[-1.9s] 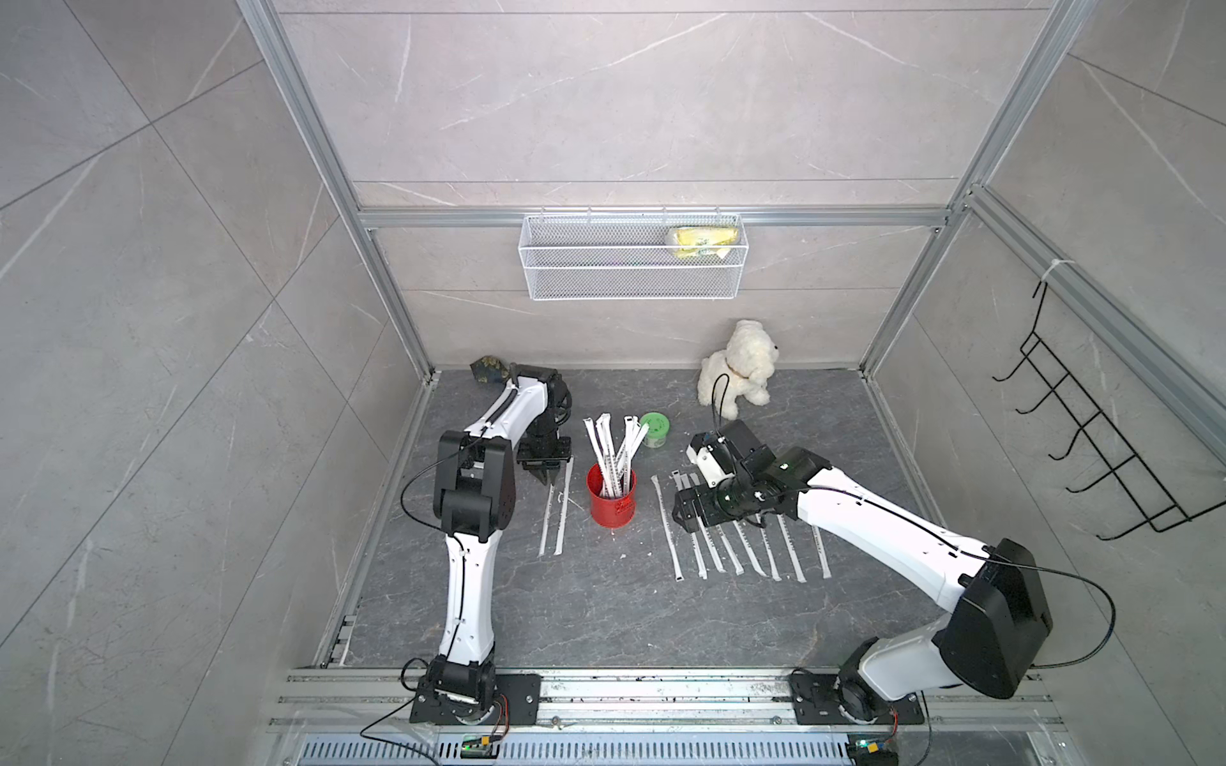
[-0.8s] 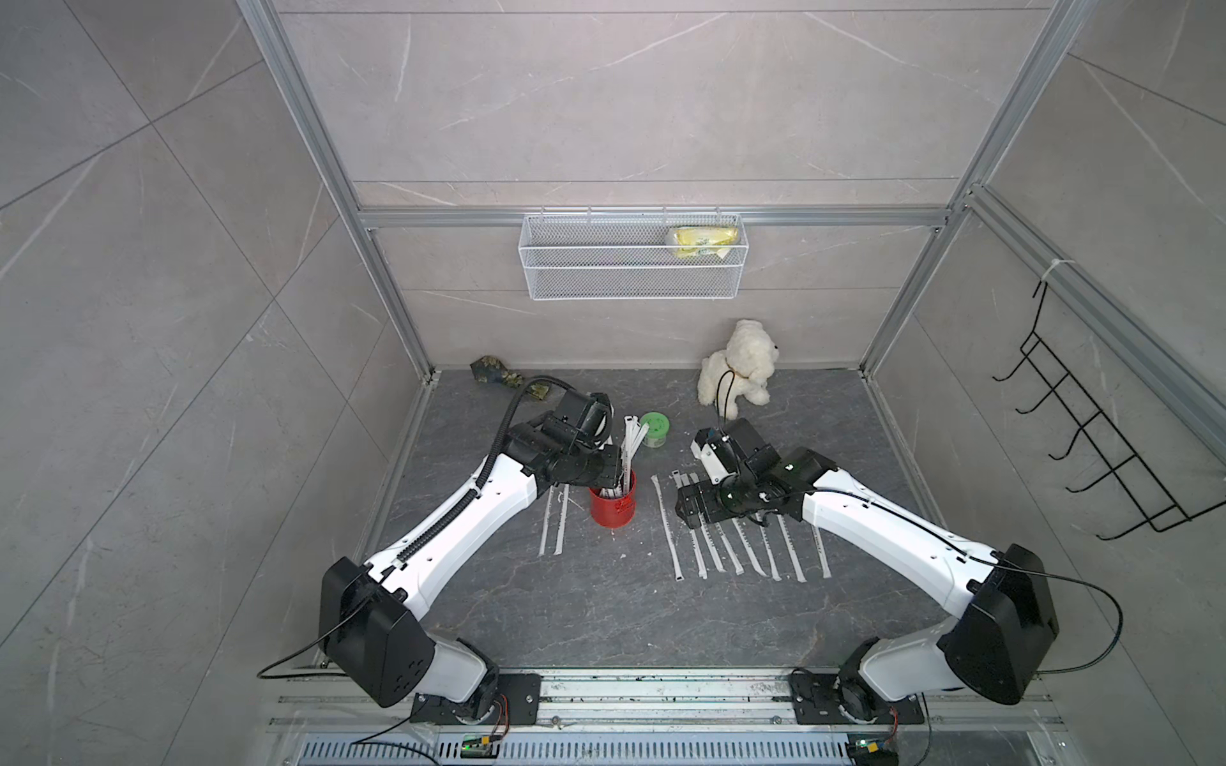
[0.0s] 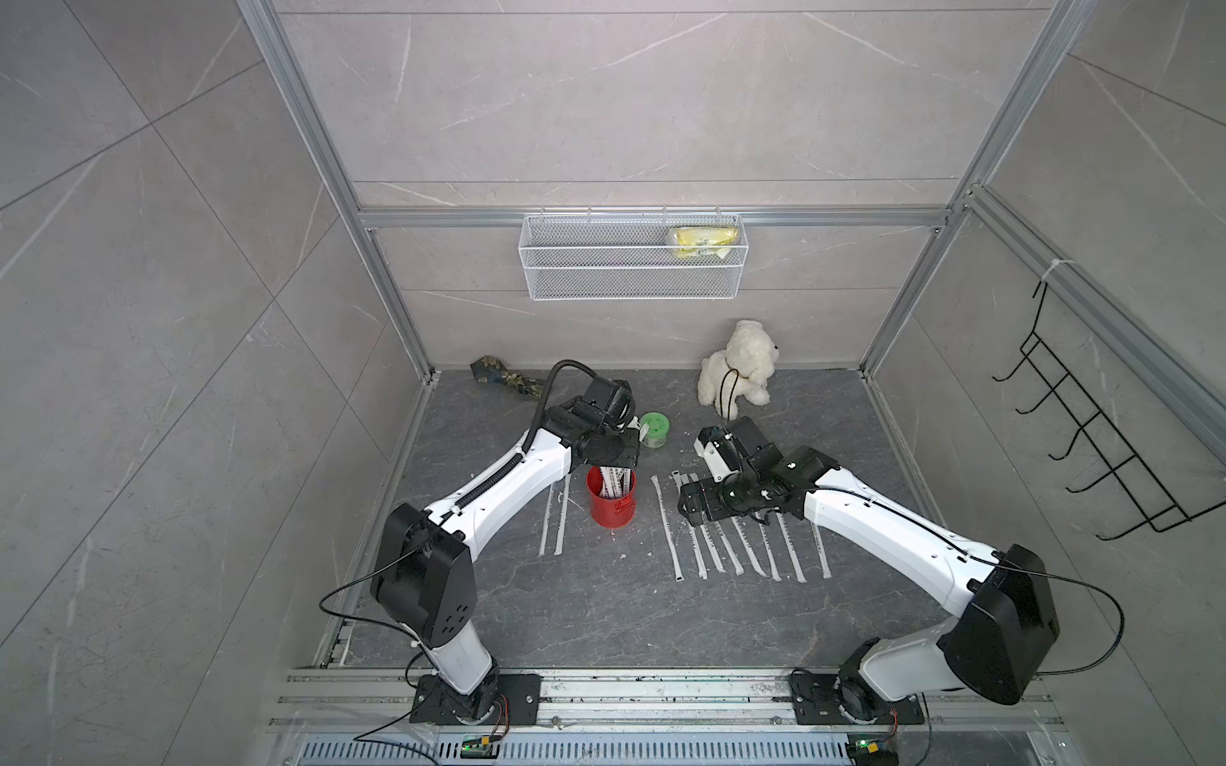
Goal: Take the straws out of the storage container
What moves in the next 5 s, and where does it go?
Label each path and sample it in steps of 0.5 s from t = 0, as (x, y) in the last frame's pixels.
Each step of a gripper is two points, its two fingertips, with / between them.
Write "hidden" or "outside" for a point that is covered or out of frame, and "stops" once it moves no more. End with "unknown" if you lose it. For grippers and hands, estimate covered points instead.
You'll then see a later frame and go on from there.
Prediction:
white paper-wrapped straw: (619, 465) (617, 469) (617, 469) (612, 469) (603, 466) (568, 452) (524, 460) (515, 498) (525, 506) stops
robot's left gripper: (620, 451)/(635, 452) (625, 446)/(634, 447) (627, 448)/(629, 449) (624, 450)/(625, 450) (611, 432)/(613, 432) (573, 391)/(576, 391) (489, 418)/(492, 418) (516, 454)/(517, 454) (527, 465)/(528, 465) stops

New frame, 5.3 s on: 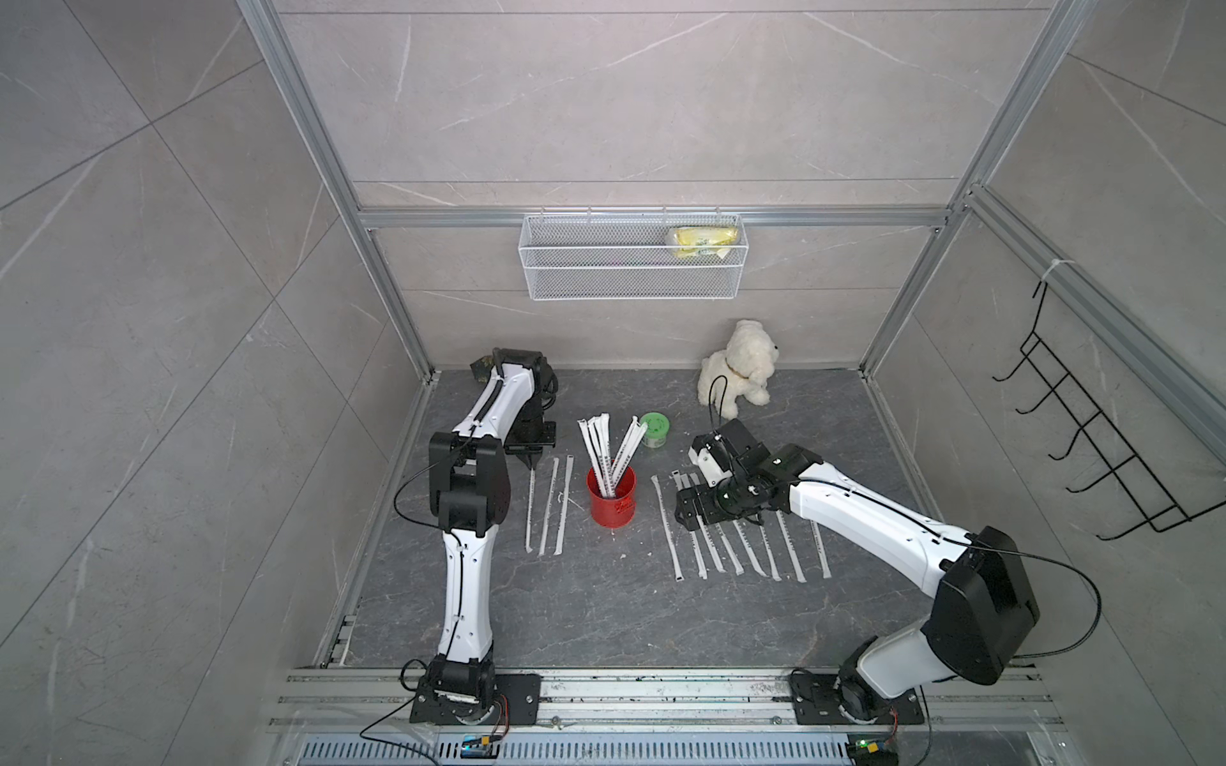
robot's left gripper: (532, 469)/(534, 469) (534, 478)/(537, 477) (532, 478)/(540, 477) (525, 470)/(536, 470) (556, 458)/(569, 457) (570, 462)/(583, 460) (579, 461)/(591, 459) (584, 456)/(595, 454) stops

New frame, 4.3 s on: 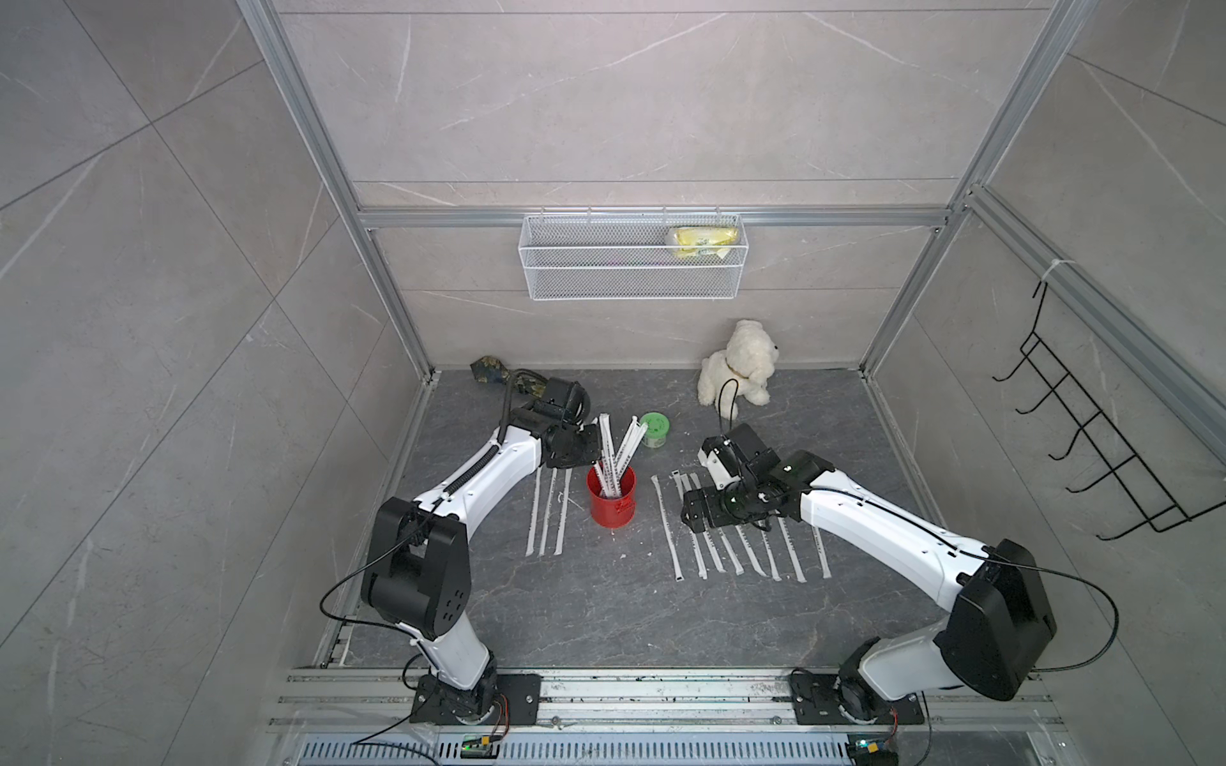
white paper-wrapped straw: (598, 465) (594, 465) (591, 464) (588, 463) (559, 450) (525, 458) (511, 486) (508, 498) (517, 504) stops
robot's left gripper: (589, 454)/(597, 452) (594, 451)/(595, 451) (590, 448)/(591, 448) (581, 432)/(582, 431) (553, 404)/(554, 404) (520, 413)/(521, 413) (512, 443)/(513, 443) (512, 460)/(513, 460) (519, 469)/(521, 469) (518, 476)/(520, 476) (518, 481)/(520, 481)

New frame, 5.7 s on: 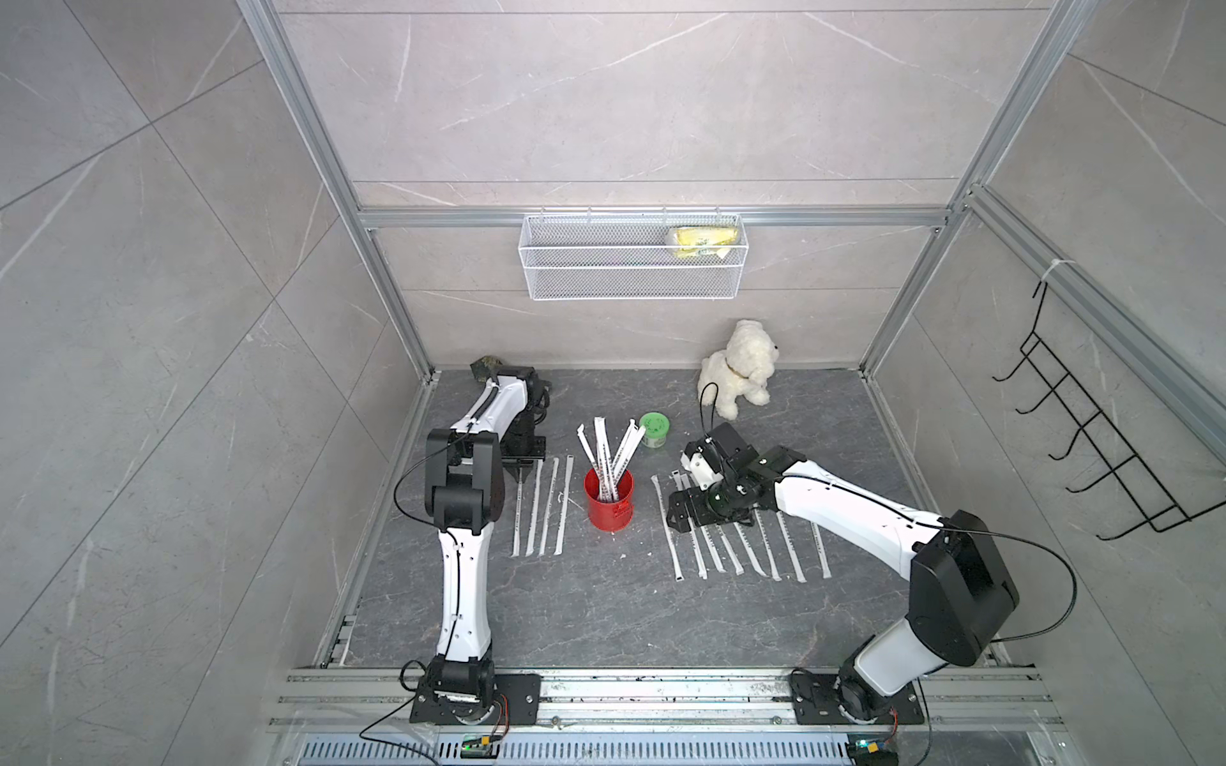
robot's left gripper: (518, 482)/(523, 482) (518, 487)/(525, 487) (510, 459)/(518, 459) (542, 460)/(558, 457) (563, 475)/(591, 468) (576, 470)/(598, 464) (588, 460)/(600, 457) (594, 458)/(596, 458) (597, 456)/(598, 456) (599, 453)/(599, 453) (597, 441)/(598, 441)

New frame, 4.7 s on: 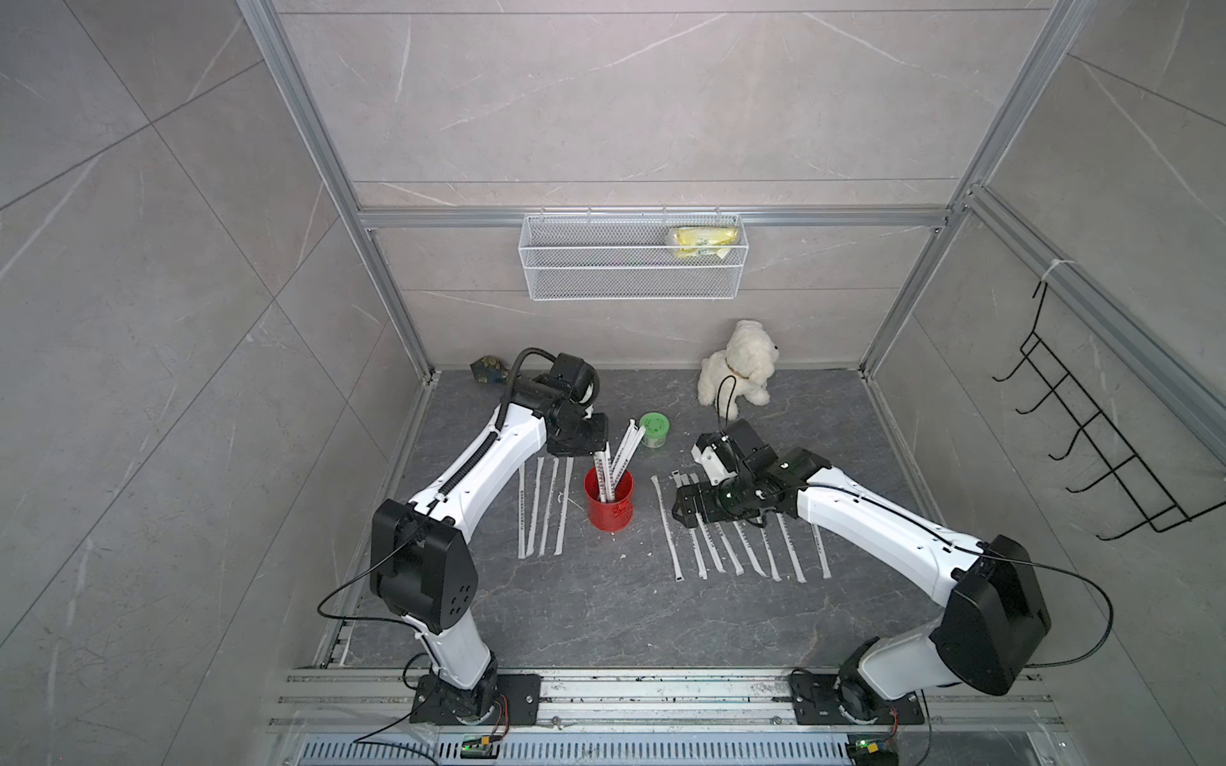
white paper-wrapped straw: (598, 467) (596, 463) (586, 456) (556, 450) (504, 467) (498, 490) (500, 500) stops
robot's left gripper: (598, 448)/(598, 448) (596, 436)/(597, 436) (587, 413)/(587, 413) (554, 402)/(554, 402) (502, 422)/(502, 422) (498, 449)/(499, 448) (501, 463)/(502, 463) (502, 470)/(503, 470) stops

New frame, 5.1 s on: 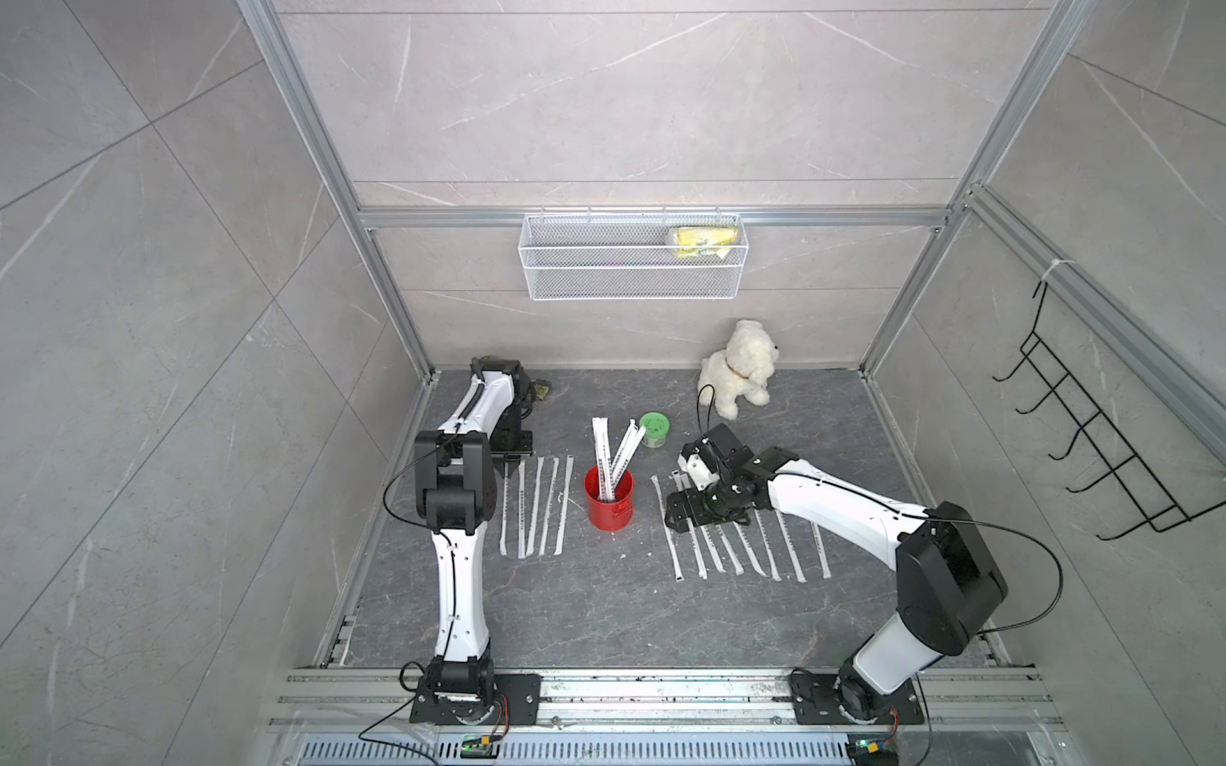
robot's left gripper: (504, 477)/(508, 477) (503, 483)/(510, 483) (515, 466)/(525, 466) (569, 452)/(586, 452) (593, 459)/(611, 459) (601, 448)/(617, 448) (607, 446)/(620, 446) stops

